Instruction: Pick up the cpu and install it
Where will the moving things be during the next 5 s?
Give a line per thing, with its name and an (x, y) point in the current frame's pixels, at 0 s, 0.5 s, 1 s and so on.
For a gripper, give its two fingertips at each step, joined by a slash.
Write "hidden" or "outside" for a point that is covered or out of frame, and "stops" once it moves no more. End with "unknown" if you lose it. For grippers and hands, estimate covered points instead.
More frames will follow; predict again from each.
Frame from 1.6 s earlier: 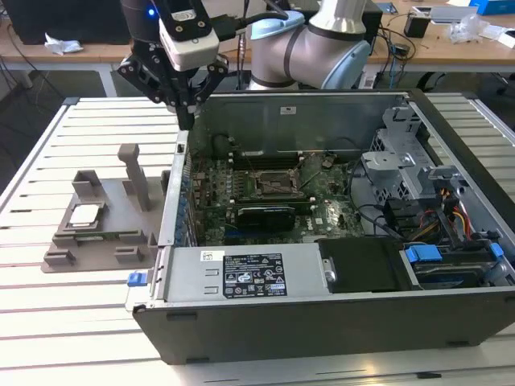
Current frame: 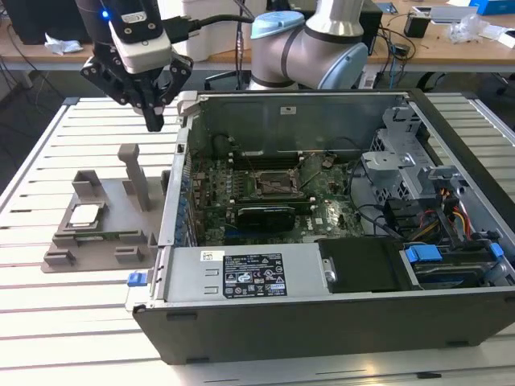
gripper: (158, 128)/(158, 128) (151, 128)/(151, 128) (142, 129)/(141, 129) (135, 129)/(134, 129) (125, 129)/(124, 129) (115, 130)/(114, 130) (109, 130)/(108, 130) (100, 130)/(99, 130) (82, 131)/(81, 131) (70, 132)/(69, 132) (59, 132)/(58, 132)

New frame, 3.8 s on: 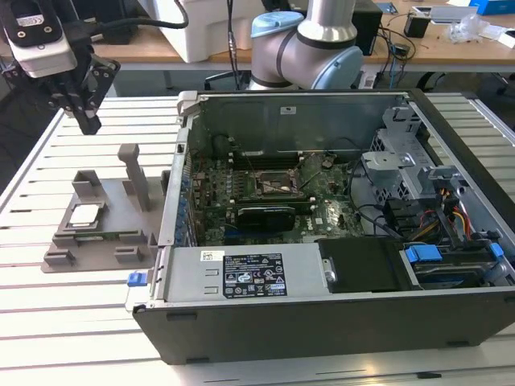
gripper: (92, 131)/(91, 131) (75, 131)/(74, 131) (62, 132)/(62, 132) (53, 132)/(52, 132) (45, 133)/(44, 133) (40, 133)/(39, 133) (40, 133)/(39, 133) (39, 133)/(39, 133) (39, 133)/(39, 133) (49, 133)/(28, 133) (56, 132)/(19, 131)

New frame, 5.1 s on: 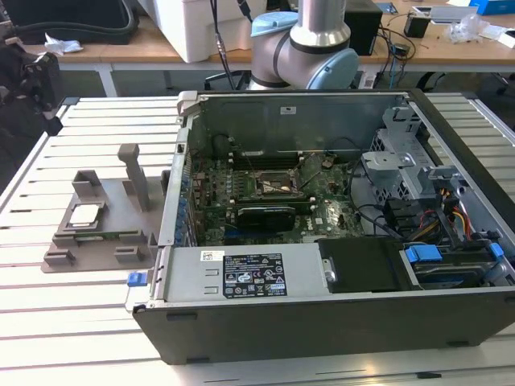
gripper: (56, 132)/(18, 132) (56, 133)/(16, 135) (56, 134)/(17, 136) (59, 139)/(20, 141) (60, 143)/(22, 145) (63, 147)/(25, 149) (64, 151)/(27, 152) (66, 154)/(29, 156) (68, 159)/(32, 161) (70, 163)/(34, 165) (72, 165)/(36, 167)

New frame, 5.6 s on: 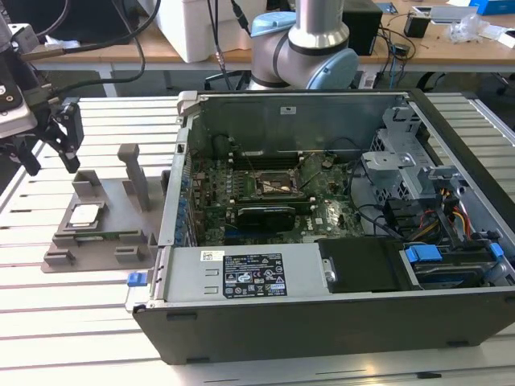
gripper: (74, 169)/(38, 171) (75, 172)/(40, 174) (76, 174)/(41, 176) (77, 176)/(43, 178) (80, 182)/(46, 184) (82, 185)/(48, 187) (83, 187)/(49, 189) (84, 191)/(51, 193) (86, 193)/(53, 195) (86, 194)/(54, 196) (87, 197)/(55, 199)

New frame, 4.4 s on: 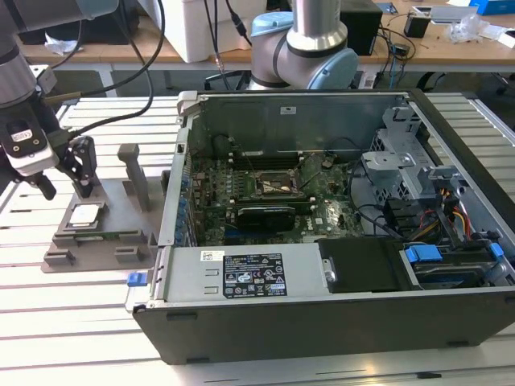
gripper: (86, 194)/(53, 196) (87, 196)/(55, 198) (88, 199)/(56, 201) (92, 201)/(61, 203) (96, 202)/(65, 204) (96, 205)/(65, 207) (97, 210)/(67, 212) (98, 213)/(69, 216) stops

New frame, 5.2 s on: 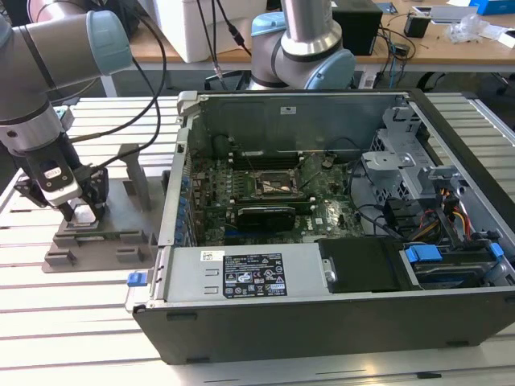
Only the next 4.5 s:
silver square CPU: (85, 215) (83, 213) (82, 211) (79, 203) (76, 196) (72, 188) (68, 180) (63, 172) (59, 163) (54, 155)
gripper: (97, 215)/(71, 218) (97, 215)/(71, 218) (95, 212)/(69, 214) (92, 204)/(66, 206) (90, 195)/(62, 197) (86, 188)/(59, 190) (82, 179)/(53, 181) (77, 170)/(48, 172) (73, 162)/(43, 164) (69, 153)/(38, 155)

